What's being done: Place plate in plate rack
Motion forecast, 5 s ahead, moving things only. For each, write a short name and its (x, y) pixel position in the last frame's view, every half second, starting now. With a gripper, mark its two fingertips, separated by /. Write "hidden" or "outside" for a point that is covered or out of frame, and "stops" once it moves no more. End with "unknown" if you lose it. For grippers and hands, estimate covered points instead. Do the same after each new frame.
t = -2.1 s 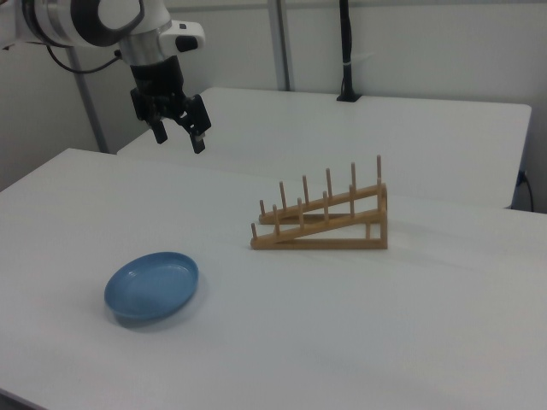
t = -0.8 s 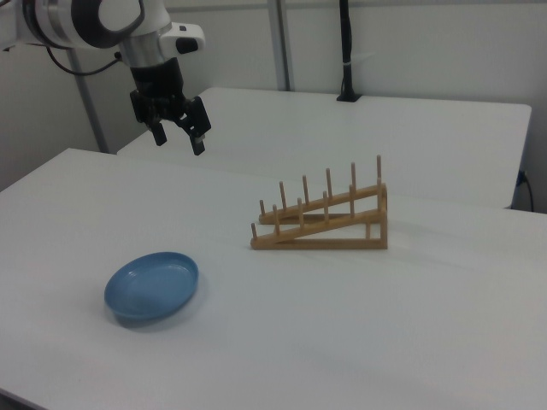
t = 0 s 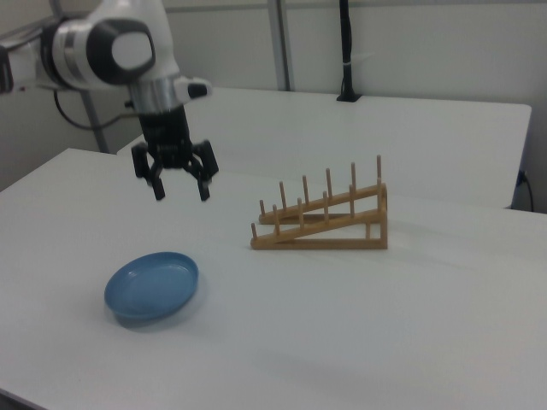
blue plate: (151, 286) (151, 286) (151, 286) (151, 286) (152, 284) (154, 277) (179, 222) (204, 168) (246, 130) (293, 107) (320, 110)
gripper: (205, 198)/(164, 198) (217, 244)/(178, 243) (215, 278)/(177, 274) (206, 290)/(182, 286) (202, 296)/(182, 293) (197, 288)/(194, 288) (212, 240)/(210, 240) (235, 165)/(233, 165) (267, 109)/(265, 110) (313, 92)/(312, 93) (347, 93)/(346, 94)

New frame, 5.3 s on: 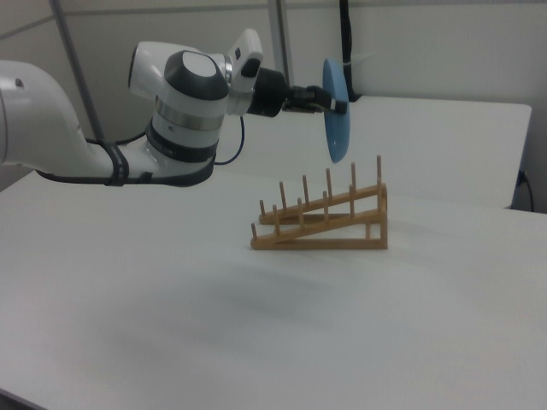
blue plate: (336, 111) (333, 130) (335, 141) (343, 144) (344, 159) (344, 173) stops
gripper: (345, 108)/(343, 108) (335, 141)/(333, 141) (340, 140)/(339, 140) (347, 147)/(346, 147) (348, 156)/(347, 156) (353, 158)/(339, 156) (350, 133)/(331, 124) (293, 123)/(287, 100) (199, 142)/(203, 117) (167, 143)/(148, 128) (182, 145)/(147, 139)

